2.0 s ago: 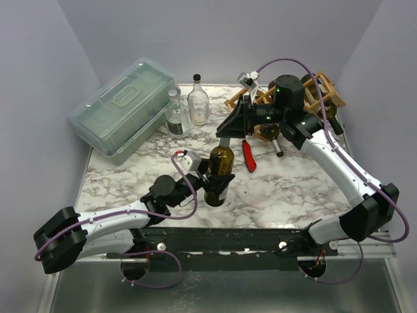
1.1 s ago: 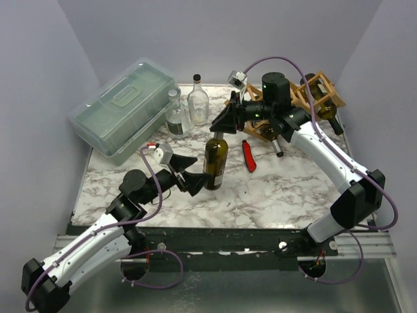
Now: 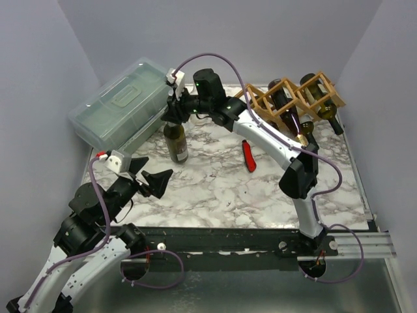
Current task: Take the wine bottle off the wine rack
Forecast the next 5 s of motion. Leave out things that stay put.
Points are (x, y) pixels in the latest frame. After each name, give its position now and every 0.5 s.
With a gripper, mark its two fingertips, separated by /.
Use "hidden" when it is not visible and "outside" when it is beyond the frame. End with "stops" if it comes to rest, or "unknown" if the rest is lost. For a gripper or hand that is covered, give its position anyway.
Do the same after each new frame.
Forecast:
green wine bottle with silver neck: (175, 138) (169, 133) (164, 128) (161, 127) stops
robot's left gripper: (149, 158)/(172, 169) (142, 163)/(165, 174) (140, 165)/(163, 175) (141, 166)/(164, 176) (142, 167)/(164, 176) (142, 167)/(164, 176) (149, 165)/(170, 175) (159, 158)/(180, 170) (169, 145)/(191, 160) (178, 143)/(198, 157) (176, 143)/(196, 159)
robot's right gripper: (161, 118)/(164, 112) (151, 110)/(155, 104) (148, 109)/(152, 104) (146, 109)/(150, 104) (140, 110)/(149, 97) (136, 107)/(149, 88) (149, 106)/(159, 80) (189, 111)/(200, 85) (256, 98)/(273, 82) (302, 100)/(323, 95) (317, 105)/(339, 103)

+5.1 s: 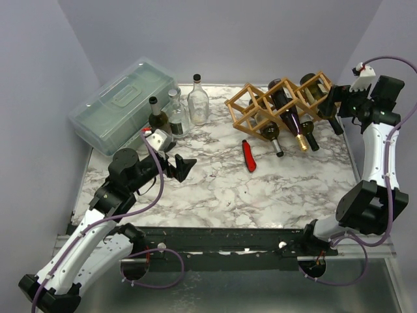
green wine bottle with black neck: (321, 101) (321, 101) (321, 101) (321, 101) (321, 101) (321, 101) (321, 101) (321, 101) (321, 102) (323, 106) (325, 111)
robot's right gripper: (319, 106)/(341, 104) (321, 117)/(343, 114) (321, 123)/(340, 119) (320, 126)/(337, 122) (321, 125)/(335, 122) (321, 126)/(332, 123) (321, 125)/(331, 123) (323, 125)/(329, 124) (324, 126)/(330, 125) (325, 129)/(331, 129) (327, 136)/(333, 136)

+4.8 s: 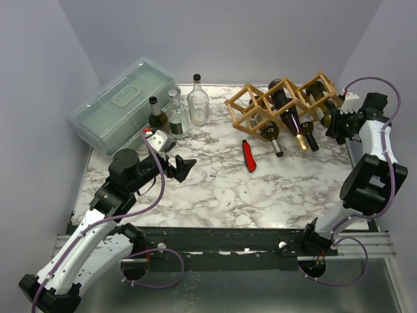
green wine bottle with black neck: (324, 109) (326, 115) (330, 125) (331, 130) (330, 134) (328, 136) (326, 129) (325, 122) (317, 120) (307, 120) (292, 125)
robot's left gripper: (176, 143)/(196, 159) (176, 143)/(196, 159) (176, 143)/(195, 159) (175, 143)/(195, 160) (175, 143)/(194, 160) (174, 143)/(194, 160) (174, 143)/(193, 160) (174, 144)/(194, 162) (177, 146)/(195, 165) (183, 150)/(199, 173) (190, 154)/(203, 179)
robot's right gripper: (326, 134)/(333, 133) (328, 141)/(335, 140) (331, 151)/(338, 151) (332, 160)/(339, 159) (332, 163)/(339, 162) (329, 166)/(337, 165) (330, 159)/(338, 158) (329, 154)/(336, 152) (324, 150)/(331, 148) (318, 153)/(324, 149) (304, 155)/(309, 151)

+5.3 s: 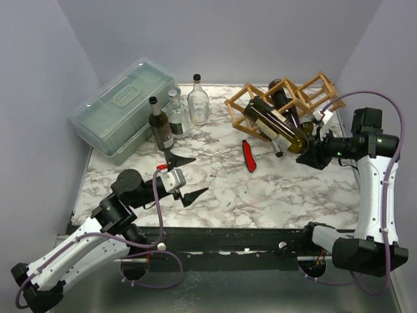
green wine bottle with black neck: (279, 128) (263, 144) (236, 166) (223, 174) (219, 175) (219, 175) (218, 176) (218, 176) (218, 177) (214, 181) (211, 183)
robot's left gripper: (196, 160)/(208, 187) (200, 163)/(210, 191) (208, 164)/(214, 192) (220, 166)/(223, 191) (224, 165)/(226, 190) (224, 164)/(226, 189) (223, 163)/(225, 187) (223, 163)/(224, 187) (223, 167)/(225, 186) (219, 172)/(223, 192) (214, 174)/(220, 193)
robot's right gripper: (297, 159)/(301, 154) (286, 169)/(289, 164) (262, 185)/(263, 179) (251, 185)/(252, 179) (249, 187)/(250, 181) (248, 188)/(249, 182) (247, 189)/(249, 183) (247, 189)/(248, 183) (247, 190)/(248, 184) (242, 192)/(244, 182) (240, 192)/(241, 174)

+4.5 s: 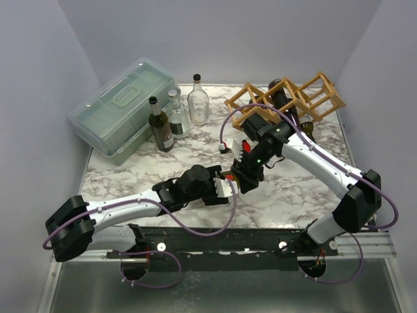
robot's left gripper: (219, 172)/(223, 192) (214, 174)/(220, 193) (210, 179)/(217, 197) (210, 177)/(220, 195) (213, 172)/(224, 190) (213, 172)/(224, 189) (216, 170)/(226, 187) (219, 172)/(229, 188) (220, 171)/(231, 187) stops
robot's right gripper: (242, 192)/(243, 182) (240, 192)/(241, 174) (236, 174)/(236, 151) (229, 163)/(229, 140) (235, 150)/(236, 126) (241, 160)/(238, 137) (238, 160)/(230, 137) (228, 163)/(220, 142) (225, 162)/(218, 144) (221, 159)/(218, 151) (219, 155)/(217, 148)

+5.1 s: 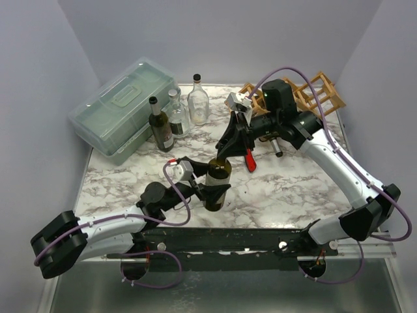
green wine bottle with black neck: (217, 180) (213, 162) (209, 145) (205, 127) (202, 122) (199, 119) stops
robot's left gripper: (219, 166)/(231, 185) (202, 161)/(216, 179) (178, 152)/(198, 168) (157, 151)/(180, 162) (148, 151)/(172, 162) stops
robot's right gripper: (218, 154)/(216, 148) (212, 145)/(212, 138) (202, 124)/(203, 118) (198, 106)/(201, 101) (194, 100)/(198, 96) (189, 100)/(195, 93) (184, 99)/(198, 82) (194, 90)/(207, 68) (213, 109)/(224, 85) (251, 120)/(264, 100) (261, 132)/(275, 117)

